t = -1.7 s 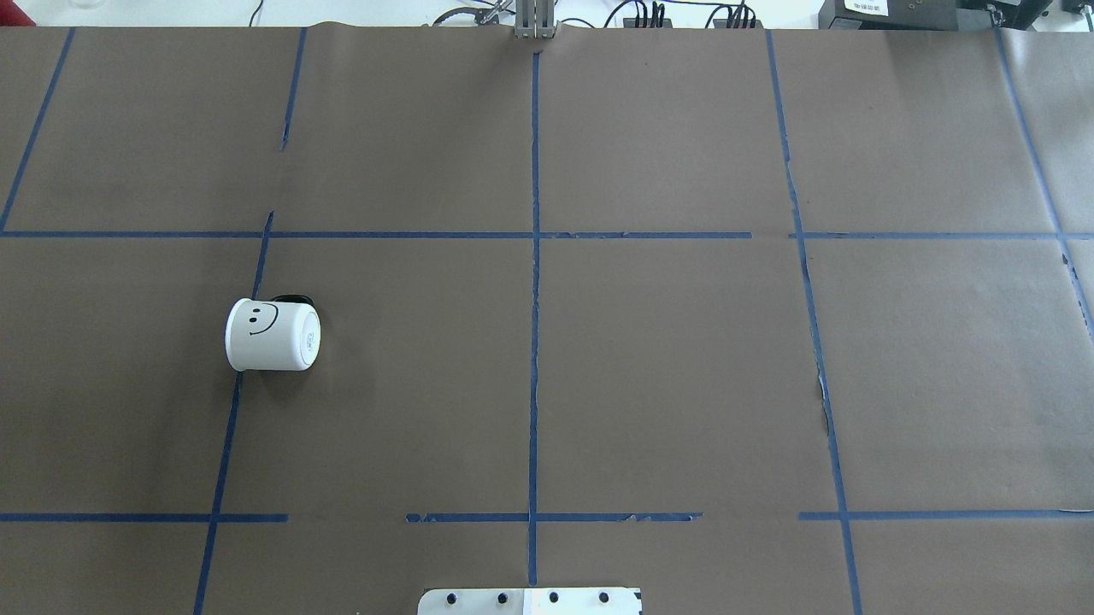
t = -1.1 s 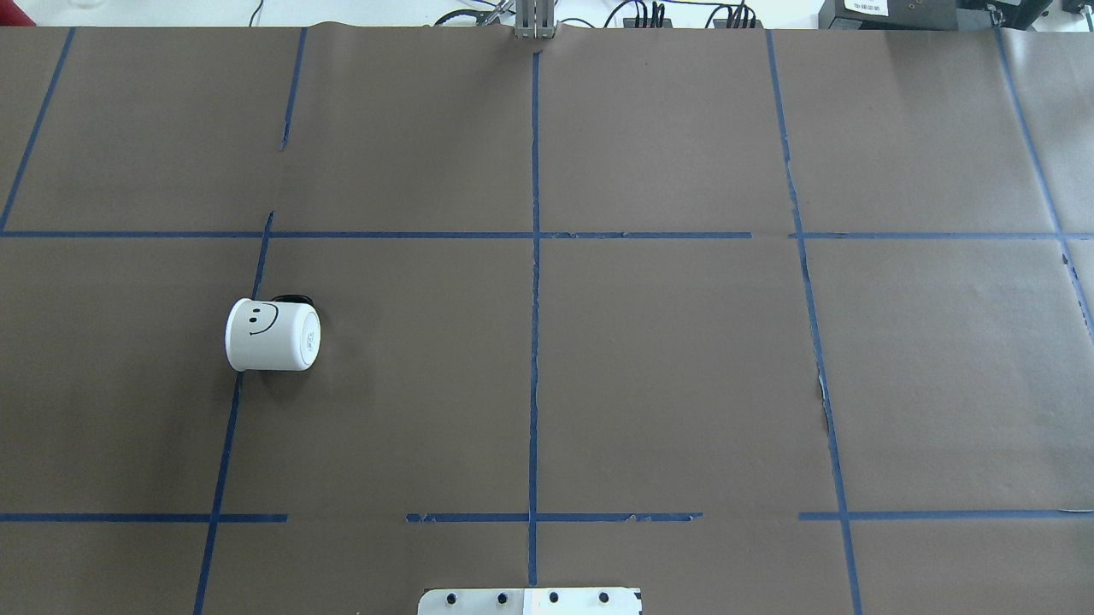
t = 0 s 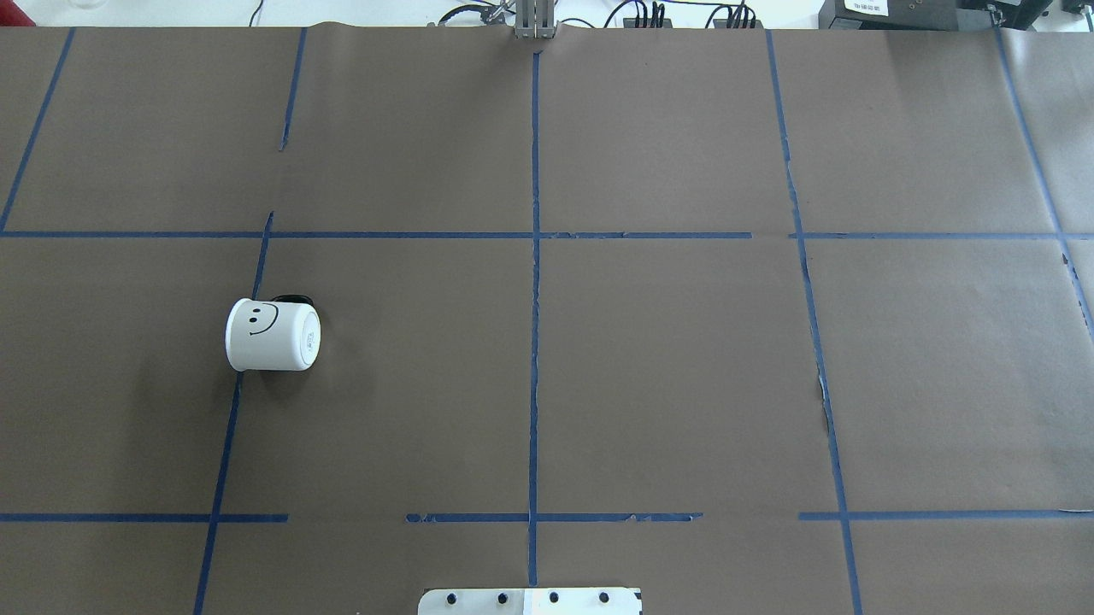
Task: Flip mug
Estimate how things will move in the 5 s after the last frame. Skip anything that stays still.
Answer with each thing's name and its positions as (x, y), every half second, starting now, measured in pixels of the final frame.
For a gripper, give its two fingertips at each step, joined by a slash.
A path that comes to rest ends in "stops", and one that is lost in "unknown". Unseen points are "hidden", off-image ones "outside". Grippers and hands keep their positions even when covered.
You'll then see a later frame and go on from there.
white smiley mug with black handle: (273, 333) (273, 333) (273, 333) (273, 333) (273, 333) (273, 333) (273, 333) (273, 333) (273, 333) (277, 328) (304, 310)
robot's left gripper: outside (47, 293)/(94, 265) (129, 336)/(155, 294) (141, 337)/(148, 303) (184, 313)/(189, 295) (219, 318)/(227, 303) (239, 325)/(248, 311) (255, 325)/(264, 313) (269, 321)/(275, 314) (278, 316)/(279, 314) (301, 296)/(301, 294)

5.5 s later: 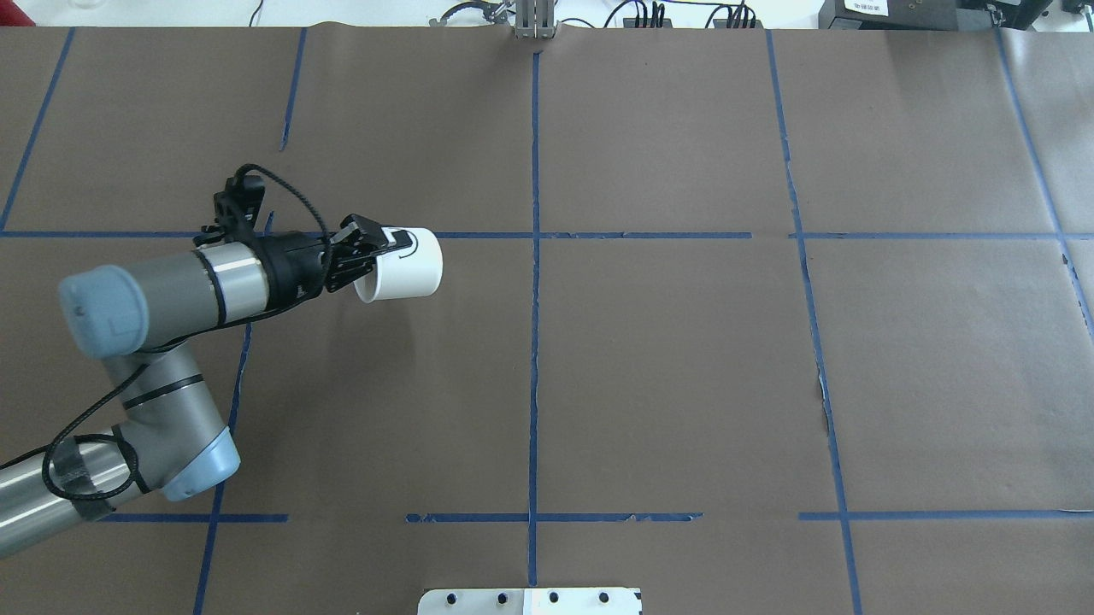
white smiley mug with black handle: (398, 263) (454, 265) (510, 268) (525, 278) (531, 287) stops
robot's left gripper: (404, 243)/(406, 240) (497, 236)/(501, 233) (542, 249)/(546, 247) (542, 265)/(546, 263) (549, 272)/(552, 270) (545, 279)/(557, 273) (527, 272)/(583, 244) (466, 215)/(534, 190) (244, 151)/(329, 144) outside/(21, 116) outside

